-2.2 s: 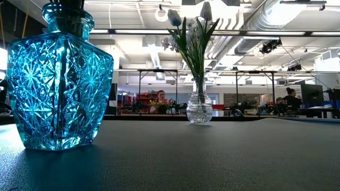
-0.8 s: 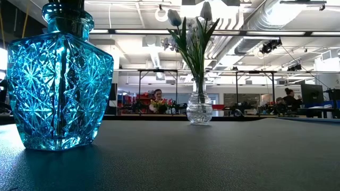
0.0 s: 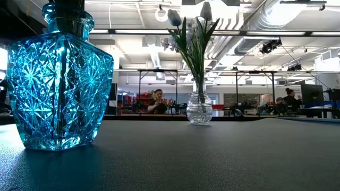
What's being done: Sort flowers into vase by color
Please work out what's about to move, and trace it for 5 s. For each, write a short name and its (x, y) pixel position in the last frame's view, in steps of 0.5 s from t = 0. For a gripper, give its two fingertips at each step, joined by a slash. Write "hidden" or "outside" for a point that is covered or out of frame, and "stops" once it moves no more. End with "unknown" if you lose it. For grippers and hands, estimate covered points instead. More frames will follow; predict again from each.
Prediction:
blue cut-glass vase: (61, 82) (61, 82) (64, 82) (85, 80) (120, 83) (96, 99) (93, 103) (90, 103) stops
red flowers: (68, 3) (70, 3) (72, 3) (89, 4) (127, 24) (101, 52) (100, 57) (97, 58) (95, 57) stops
left gripper: (47, 25)/(35, 50) (75, 24)/(73, 43) (97, 24)/(104, 38) (113, 28)/(118, 41) (137, 60)/(131, 62) (108, 83)/(100, 85) (100, 87)/(91, 89) (93, 91)/(81, 91) (87, 91)/(74, 93) (82, 82)/(71, 94) (77, 74)/(69, 95)

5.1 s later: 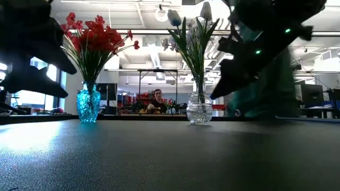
clear glass vase: (199, 105) (199, 105) (199, 105) (207, 101) (235, 98) (258, 99) (260, 104) stops
white flowers: (194, 49) (194, 49) (193, 49) (194, 50) (226, 50) (254, 54) (250, 59) stops
left gripper: (76, 72)/(68, 95) (82, 81)/(77, 106) (86, 84)/(82, 110) (87, 84)/(83, 109) (88, 83)/(84, 108) (90, 82)/(86, 106) (91, 82)/(86, 106) (91, 82)/(86, 106) (95, 71)/(93, 98) (113, 33)/(118, 62) (117, 3)/(125, 31)
right gripper: (210, 98)/(217, 95) (198, 87)/(210, 88) (192, 86)/(201, 87) (197, 86)/(204, 86) (225, 84)/(232, 84) (250, 86)/(258, 87) (252, 90)/(264, 92) (265, 79)/(272, 88) (280, 48)/(288, 61) (297, 10)/(298, 25) (303, 12)/(288, 29)

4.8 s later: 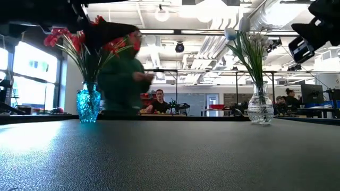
left gripper: (130, 0)/(138, 29) (97, 7)/(104, 33) (95, 18)/(105, 37) (81, 25)/(95, 43) (76, 23)/(90, 41) (76, 27)/(90, 46) (76, 28)/(90, 48) (78, 30)/(91, 49) (82, 33)/(92, 50) (83, 34)/(91, 50) (83, 38)/(90, 50)
right gripper: (308, 8)/(291, 26) (296, 18)/(284, 33) (294, 21)/(283, 36) (280, 15)/(273, 27) (274, 12)/(268, 23) (268, 24)/(263, 34) (268, 37)/(263, 45) (268, 45)/(262, 53) (267, 49)/(261, 58) (265, 47)/(261, 59) (271, 36)/(267, 46)

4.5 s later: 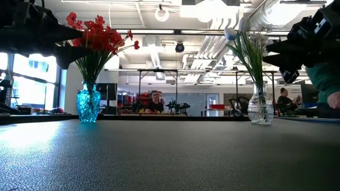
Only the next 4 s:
left gripper: (83, 34)/(91, 50) (83, 38)/(90, 50) (84, 43)/(88, 49) stops
right gripper: (265, 47)/(261, 59) (271, 36)/(267, 46) (277, 26)/(273, 33) (280, 21)/(276, 28) (280, 26)/(276, 33) (280, 31)/(276, 38) stops

